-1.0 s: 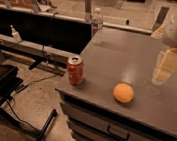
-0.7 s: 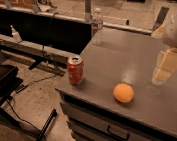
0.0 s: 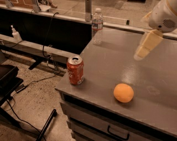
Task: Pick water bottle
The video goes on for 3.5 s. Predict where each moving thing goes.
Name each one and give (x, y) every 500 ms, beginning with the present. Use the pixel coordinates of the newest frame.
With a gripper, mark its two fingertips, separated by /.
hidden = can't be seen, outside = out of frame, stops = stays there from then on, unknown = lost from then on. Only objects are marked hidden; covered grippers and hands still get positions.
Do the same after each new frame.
clear plastic water bottle: (97, 27) (97, 27) (97, 27) (97, 27) (97, 27) (97, 27) (101, 26) (105, 25)
robot gripper: (137, 58)/(142, 21) (121, 47)/(132, 15) (104, 40)/(119, 13) (92, 38)/(110, 14) (84, 29)/(103, 10) (85, 22)/(100, 10) (91, 18)/(101, 12) (96, 17)/(104, 11)

